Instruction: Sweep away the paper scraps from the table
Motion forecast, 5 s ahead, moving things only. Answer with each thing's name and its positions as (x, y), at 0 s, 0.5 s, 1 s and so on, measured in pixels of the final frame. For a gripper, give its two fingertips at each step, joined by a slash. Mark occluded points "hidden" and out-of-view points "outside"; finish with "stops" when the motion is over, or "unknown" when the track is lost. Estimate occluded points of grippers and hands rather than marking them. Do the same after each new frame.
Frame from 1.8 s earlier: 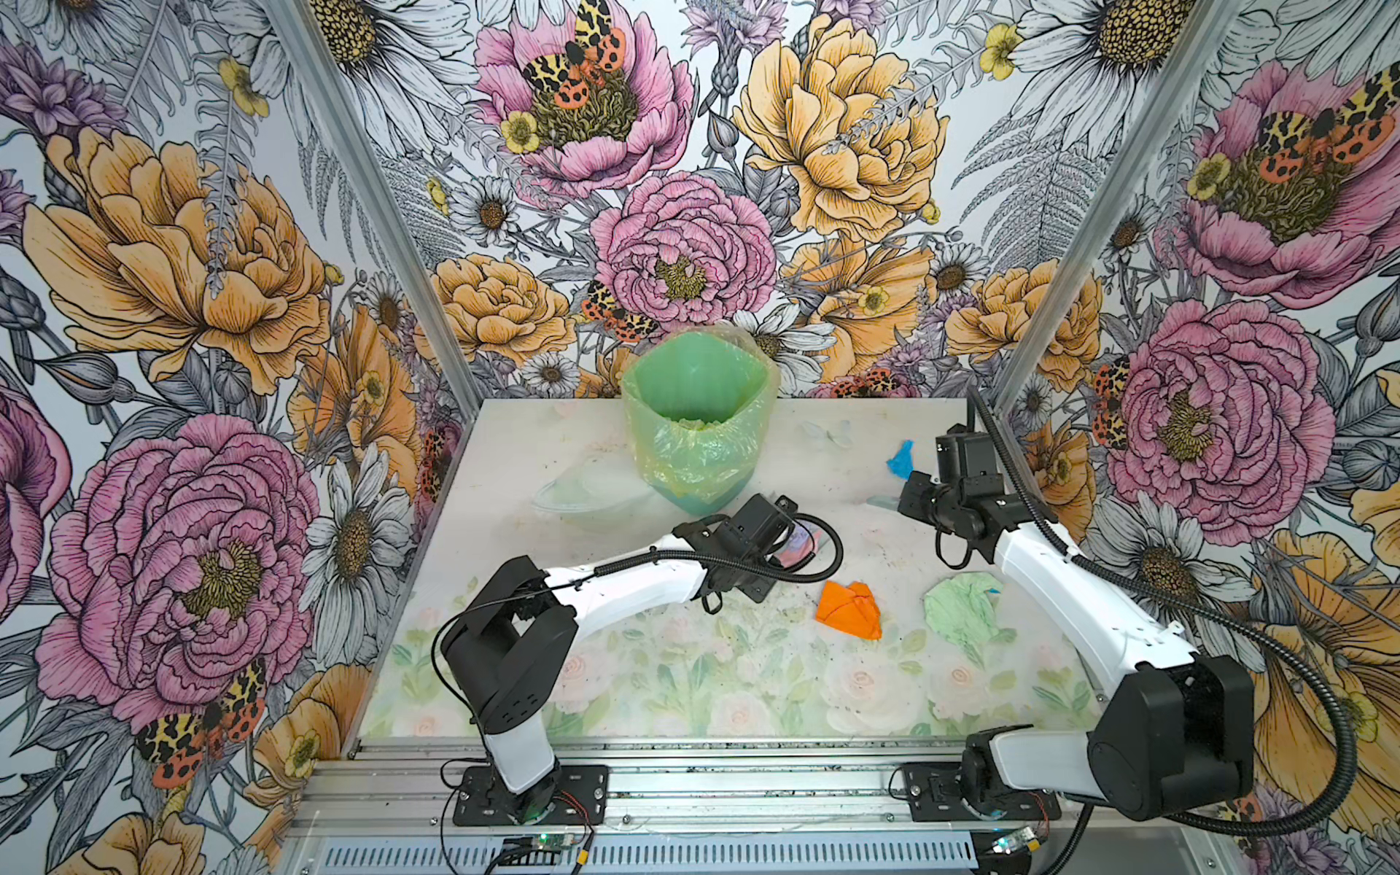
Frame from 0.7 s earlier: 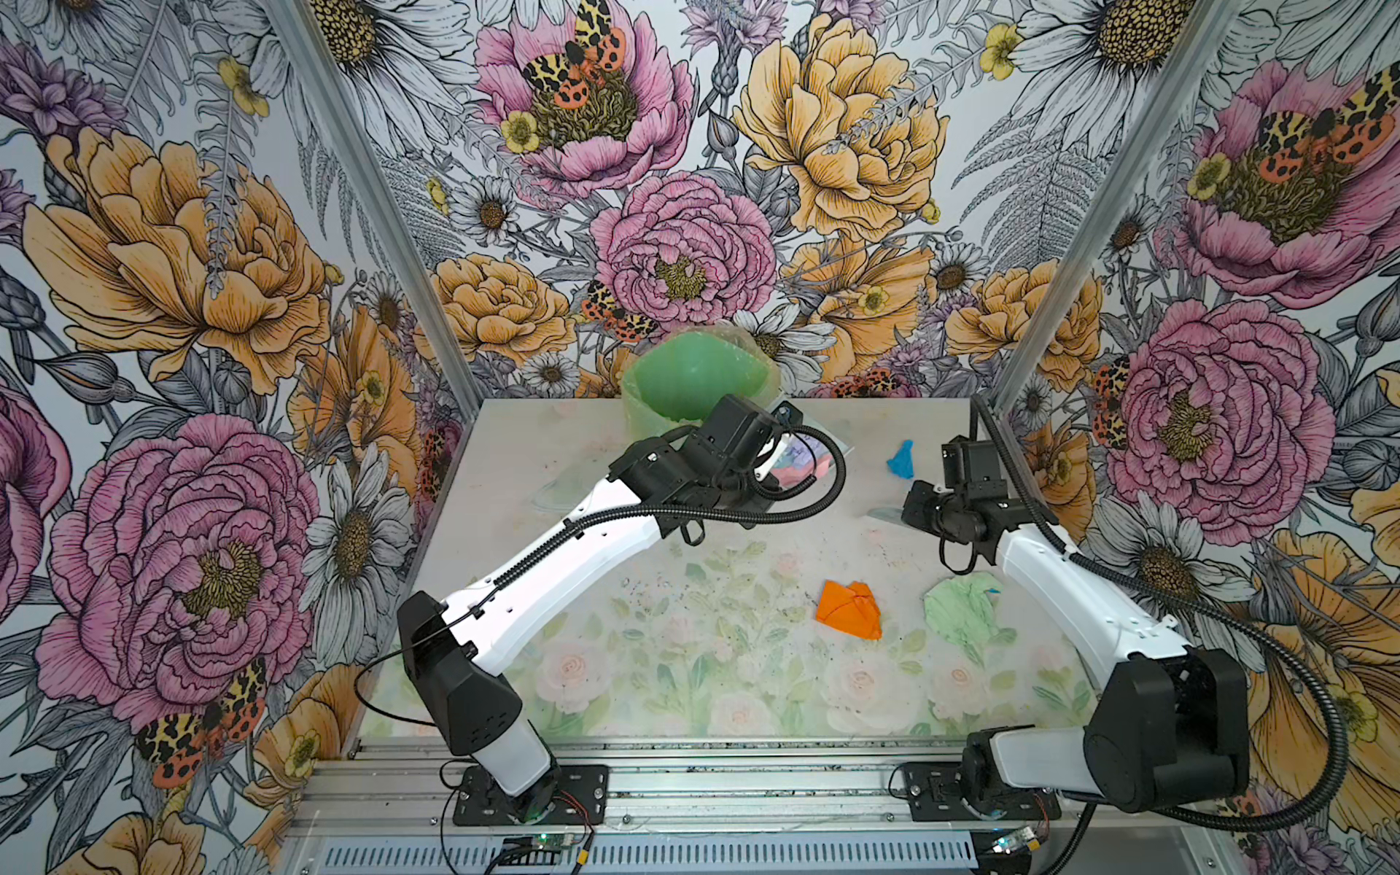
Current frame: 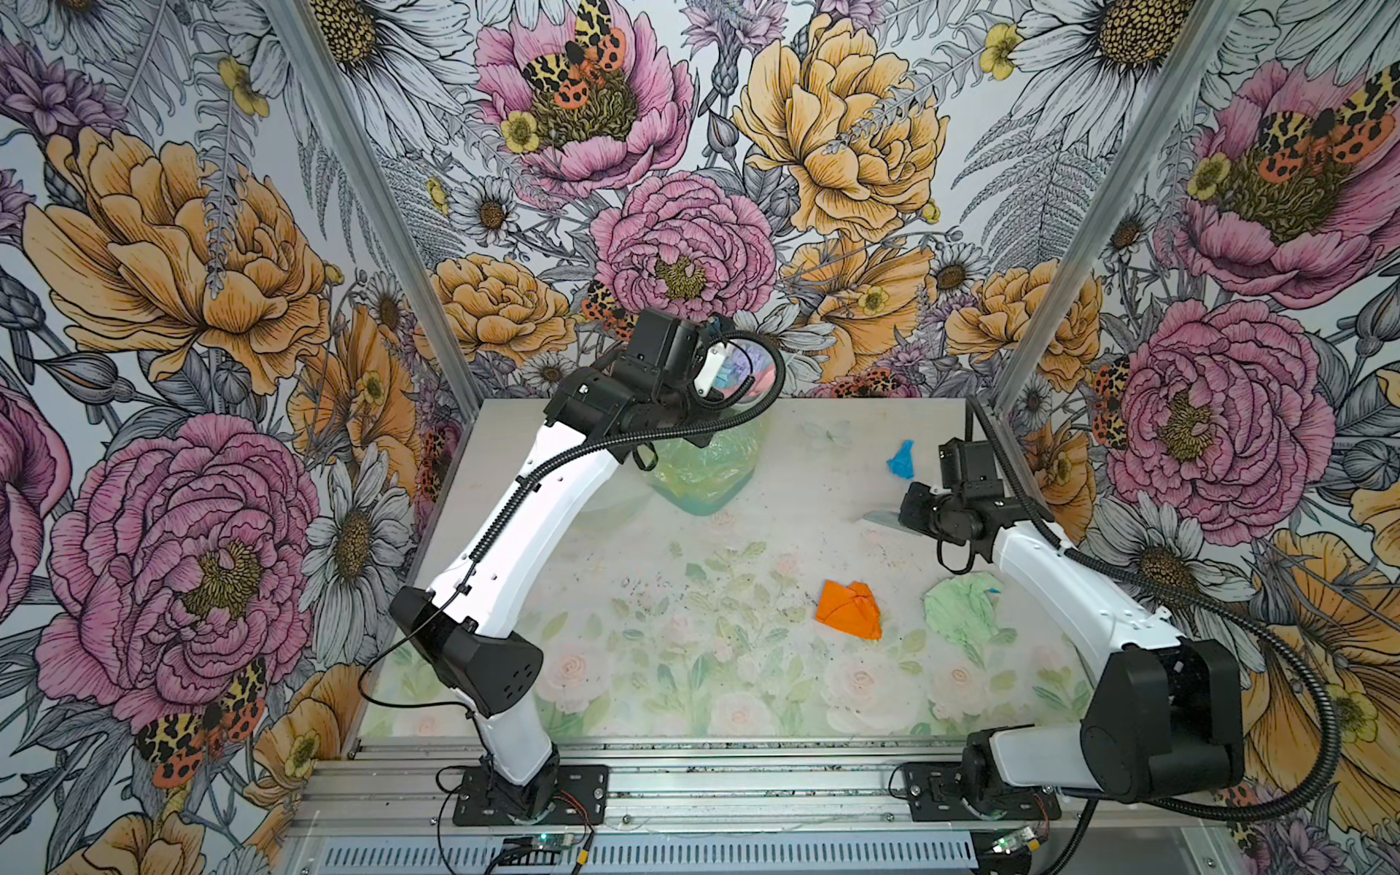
pale blue dustpan: (742, 374) (717, 363) (717, 358) (719, 358) (721, 357) (723, 357) (727, 355) (732, 353) (735, 352) (727, 347) (705, 328)
pink paper scrap: (739, 376) (717, 367) (714, 361) (713, 360) (710, 358) (710, 357) (715, 357) hidden hidden hidden hidden
light blue paper scrap: (742, 365) (717, 354) (716, 350) (714, 350) (712, 350) (711, 349) (715, 350) (708, 384) hidden hidden hidden
robot's left gripper: (704, 401)/(717, 408) (685, 399)/(697, 402) (692, 399)/(702, 399) (699, 395)/(708, 393) (704, 390)/(712, 387) (706, 390)/(713, 386) (715, 390)/(721, 385) (722, 388)/(727, 382) (724, 385)/(729, 379) (721, 384)/(724, 377) (699, 367)/(705, 362)

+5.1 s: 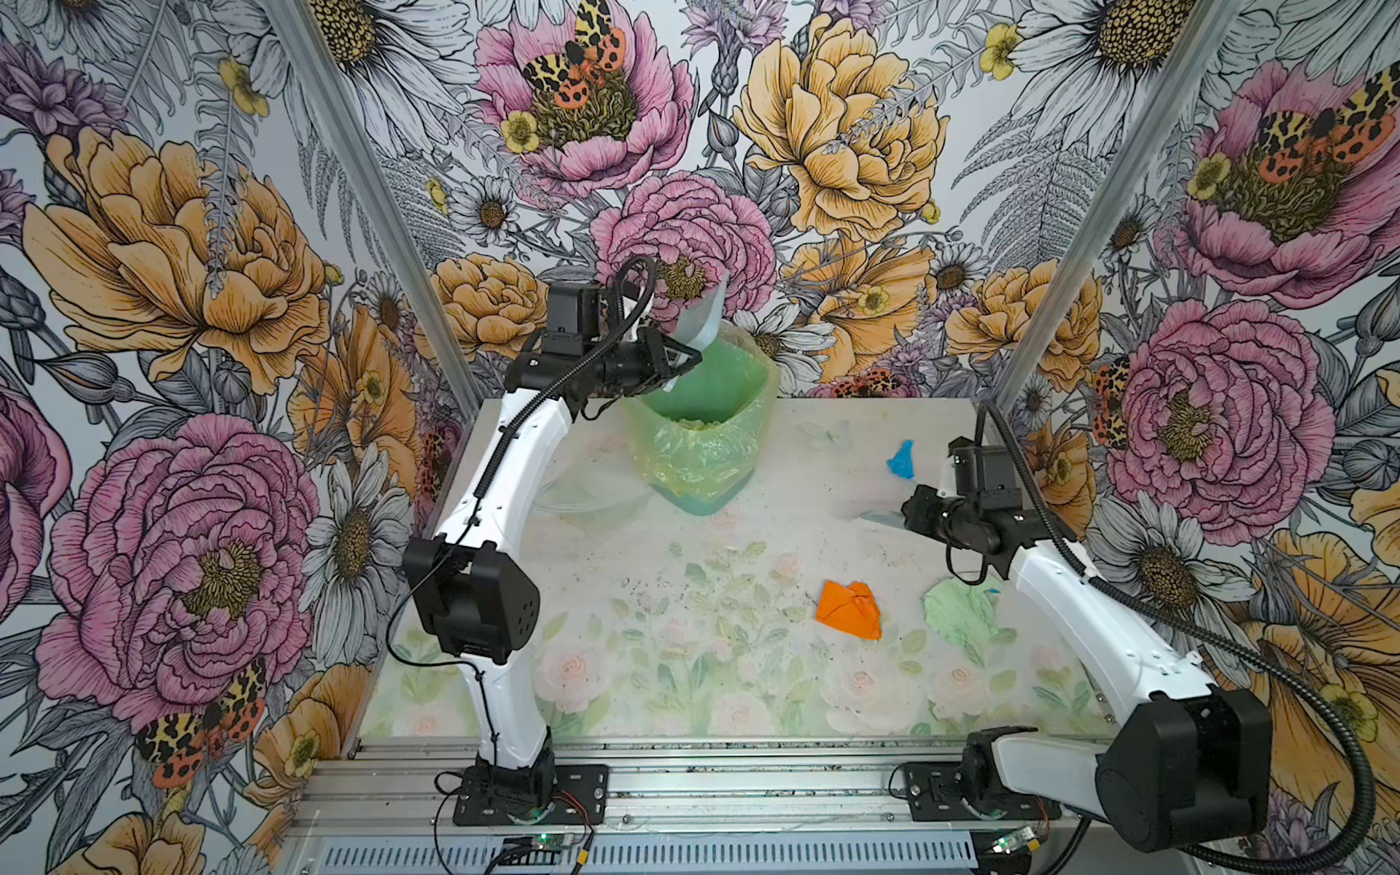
pale blue dustpan: (700, 324) (724, 341) (755, 367) (766, 437) (782, 508) (796, 532) (802, 563) (807, 590) stops
small grey brush: (890, 518) (884, 556) (863, 600) (867, 601) (866, 555) (855, 507) (874, 507) (886, 508) (877, 512) (868, 542) (882, 512)
orange paper scrap: (849, 608) (849, 608) (849, 608) (854, 599) (866, 558) (853, 527) (851, 525) (848, 523) (847, 523) (838, 534) (840, 536)
robot's left gripper: (693, 363)/(699, 358) (702, 382)/(713, 382) (718, 394)/(732, 398) (723, 473)/(735, 480) (740, 540)/(752, 548) (754, 566)/(765, 574) (763, 593)/(773, 601) (769, 611)/(778, 618) stops
robot's right gripper: (906, 508)/(914, 512) (895, 543)/(903, 546) (871, 580)/(880, 581) (874, 586)/(884, 587) (871, 528)/(880, 529) (861, 488)/(870, 488) (907, 482)/(916, 483) (905, 491)/(914, 492) (892, 495)/(901, 496) (874, 523)/(883, 522) (897, 494)/(907, 495)

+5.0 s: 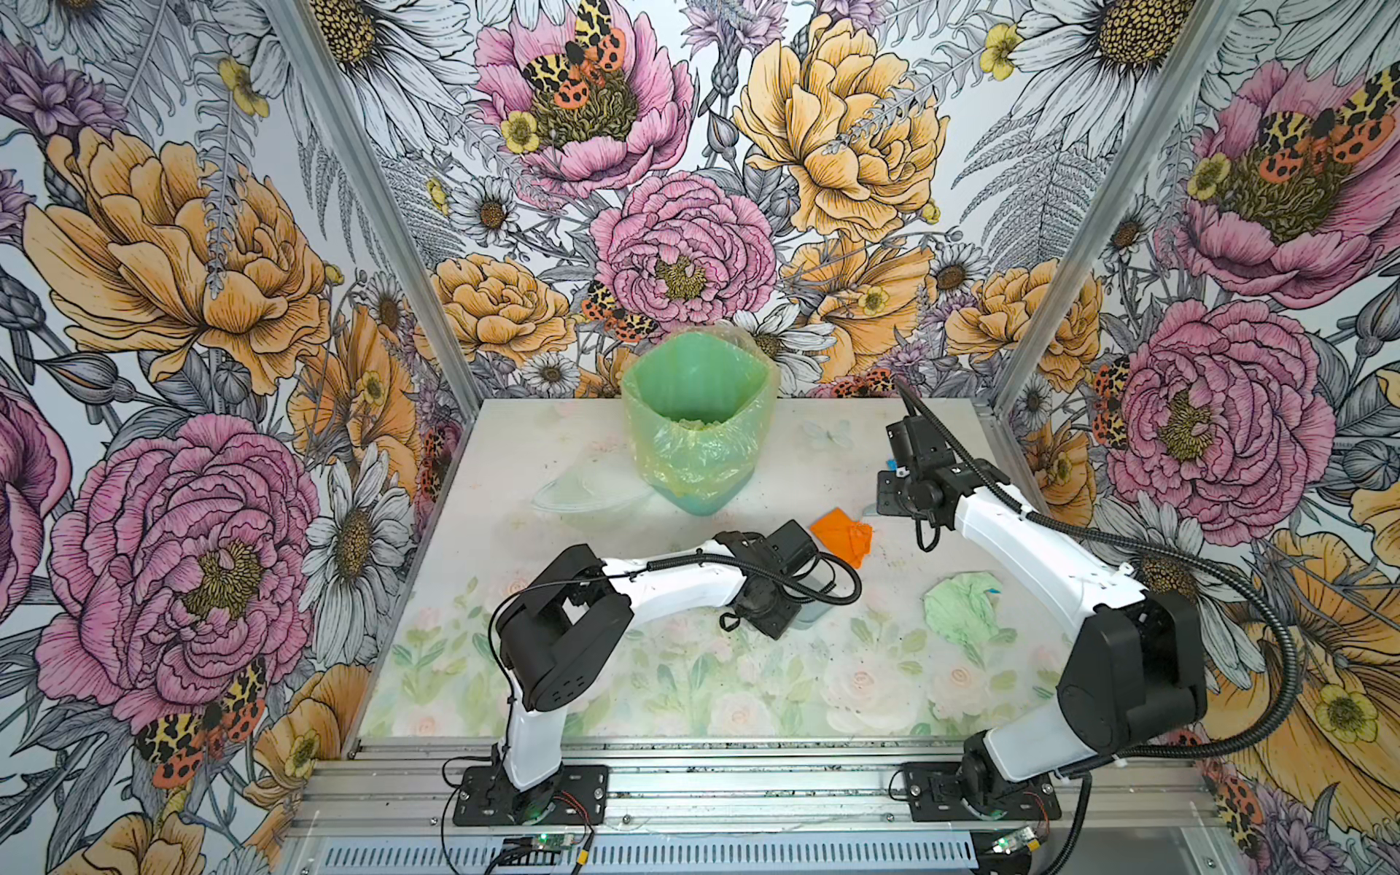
pale blue dustpan: (807, 595) (807, 595) (809, 595) (809, 592) (811, 580) (818, 551) (815, 494) (774, 417) (748, 382) (745, 378) (742, 373)
small grey brush: (882, 512) (871, 518) (847, 547) (843, 558) (869, 543) (891, 533) (897, 535) (896, 543) (895, 549) stops
orange paper scrap: (840, 536) (840, 536) (822, 571) (812, 589) (813, 575) (820, 546) (818, 487) (777, 409) (751, 372) (747, 366) (744, 360)
robot's left gripper: (768, 615)/(777, 622) (767, 616)/(776, 623) (769, 615)/(778, 622) (772, 614)/(781, 621) (775, 608)/(784, 614) (782, 578)/(792, 585) (781, 525)/(792, 533) (748, 455)/(759, 461) (712, 402)/(723, 406) (715, 406)/(725, 407) (727, 404)/(735, 403)
robot's right gripper: (897, 494)/(907, 495) (884, 501)/(894, 502) (852, 536)/(861, 536) (842, 548)/(851, 548) (880, 522)/(889, 523) (908, 520)/(917, 522) (916, 522)/(925, 524) (913, 536)/(922, 538) stops

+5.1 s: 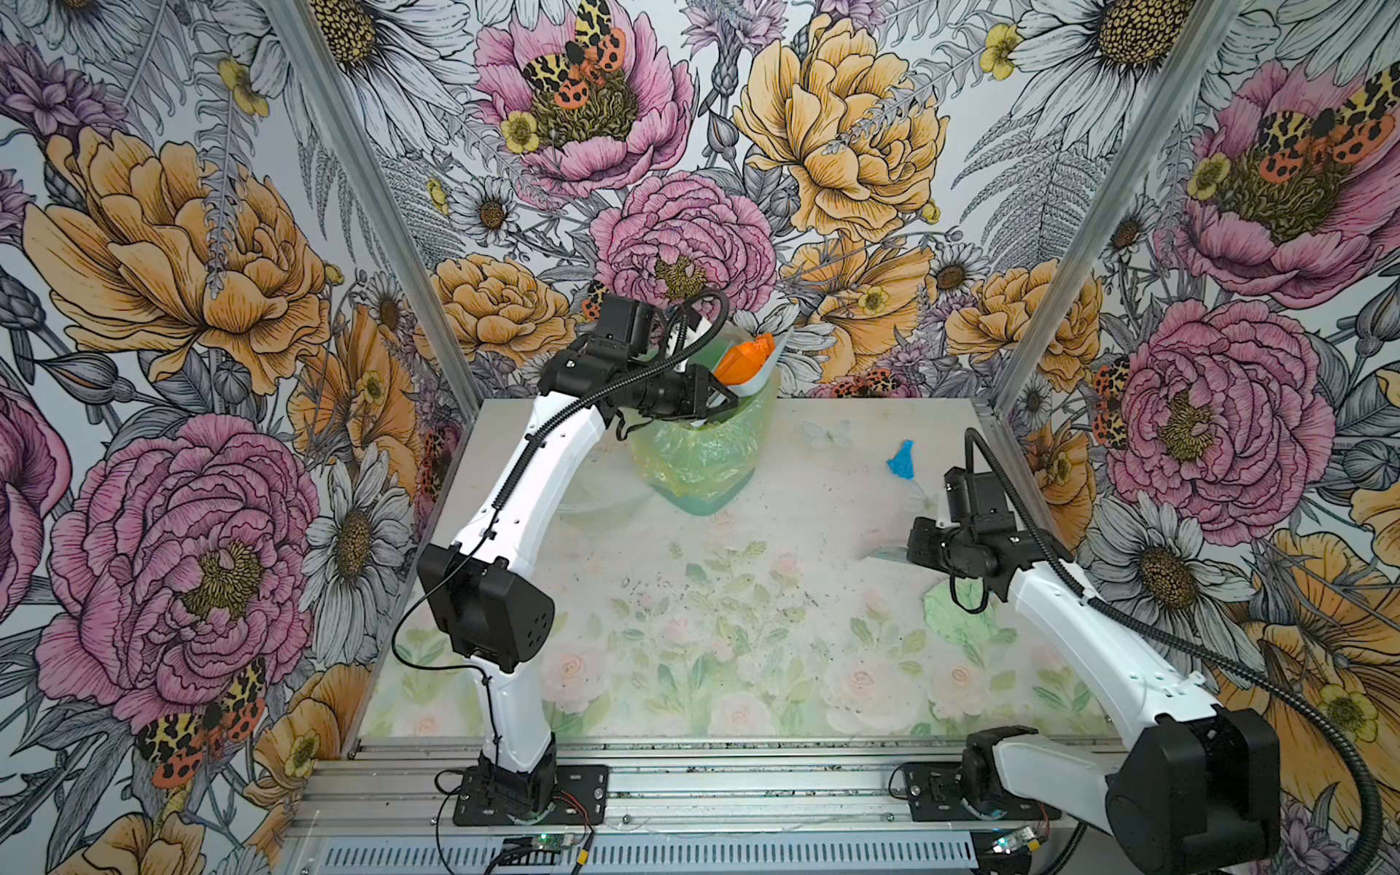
pale blue dustpan: (742, 372) (731, 364) (721, 352) (720, 343) (727, 340) (729, 335) (727, 330) (730, 332) (758, 373) (780, 414) (790, 440)
small grey brush: (897, 556) (897, 557) (897, 558) (897, 558) (897, 558) (897, 560) (897, 562) (903, 562) (925, 581) (927, 574) (913, 544)
orange paper scrap: (744, 359) (727, 353) (716, 341) (713, 332) (717, 330) (701, 379) hidden hidden hidden hidden hidden
light green paper scrap: (962, 608) (962, 608) (962, 608) (962, 608) (962, 608) (962, 608) (962, 608) (962, 608) (962, 608) (947, 594) (920, 571)
robot's left gripper: (727, 404)/(735, 402) (717, 409)/(724, 406) (707, 389)/(712, 383) (712, 383)/(716, 377) (721, 383)/(724, 378) (725, 377)/(727, 371) (725, 374)/(726, 368) (721, 375)/(724, 370) (743, 407)/(754, 408) (764, 470)/(775, 475) (779, 503)/(790, 508)
robot's right gripper: (913, 543)/(922, 545) (913, 547)/(922, 549) (913, 547)/(922, 549) (913, 547)/(922, 549) (913, 548)/(922, 550) (913, 549)/(922, 551) (913, 551)/(922, 553) (916, 555)/(925, 557) (947, 561)/(957, 563) (951, 583)/(962, 585) (916, 547)/(925, 549)

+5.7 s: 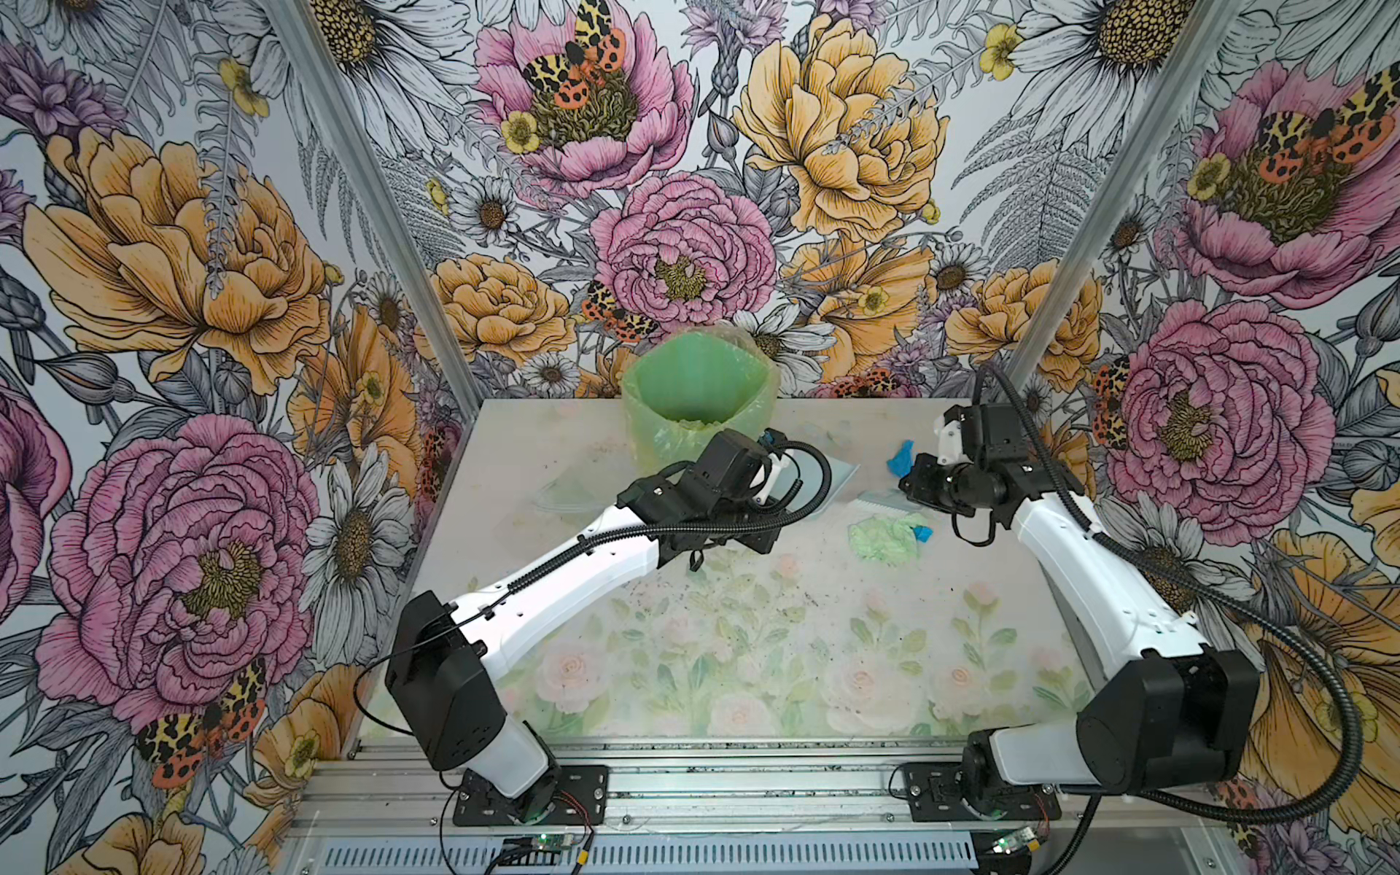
pale blue dustpan: (803, 477) (797, 506) (800, 527) (794, 534) (795, 544) (801, 561) (801, 574) stops
small grey brush: (892, 501) (926, 520) (897, 540) (872, 521) (882, 500) (907, 495) (889, 504) (861, 515) (851, 521) (866, 496) (860, 504)
light green paper scrap: (884, 538) (883, 538) (880, 534) (874, 523) (875, 516) (875, 515) (860, 512) (832, 508) (820, 510) stops
small blue paper scrap: (921, 532) (921, 532) hidden hidden (908, 532) (908, 532) (895, 532) (865, 533) (838, 542) stops
robot's left gripper: (774, 516)/(785, 521) (780, 546)/(790, 551) (779, 558)/(789, 563) (768, 575)/(777, 581) (767, 577)/(777, 583) (761, 591)/(770, 598) stops
robot's right gripper: (905, 484)/(913, 487) (951, 506)/(960, 510) (908, 532)/(917, 535) (872, 502)/(880, 505) (897, 476)/(905, 480) (931, 477)/(939, 482) (903, 486)/(911, 490) (871, 501)/(880, 504) (861, 504)/(869, 506) (891, 470)/(899, 472) (880, 483)/(889, 485)

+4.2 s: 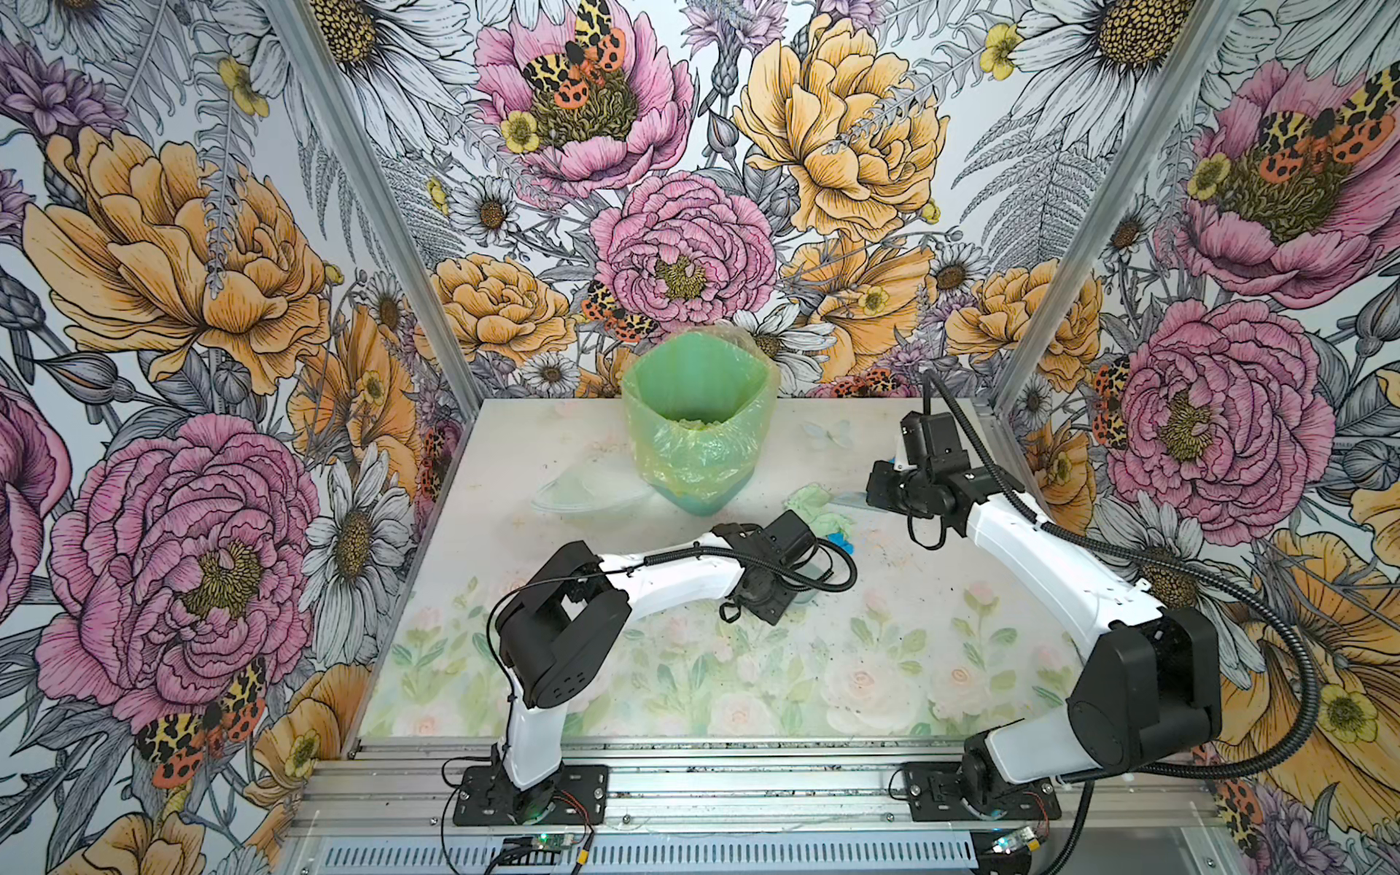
small grey brush: (860, 501) (871, 492) (853, 512) (842, 517) (838, 528) (854, 537) (879, 522) (887, 510) (886, 499) (899, 481) (901, 468)
small blue paper scrap: (838, 542) (838, 542) (838, 542) (823, 557) (822, 560) (838, 554) (878, 535) (885, 520) (876, 512) (892, 488) (873, 482)
robot's right gripper: (873, 486)/(881, 489) (889, 479)/(898, 481) (869, 495)/(878, 497) (857, 505)/(866, 505) (848, 515)/(856, 515) (867, 517)/(876, 517) (907, 499)/(916, 498) (907, 486)/(917, 486) (901, 483)/(910, 484) (926, 464)/(935, 466) (921, 450)/(929, 452)

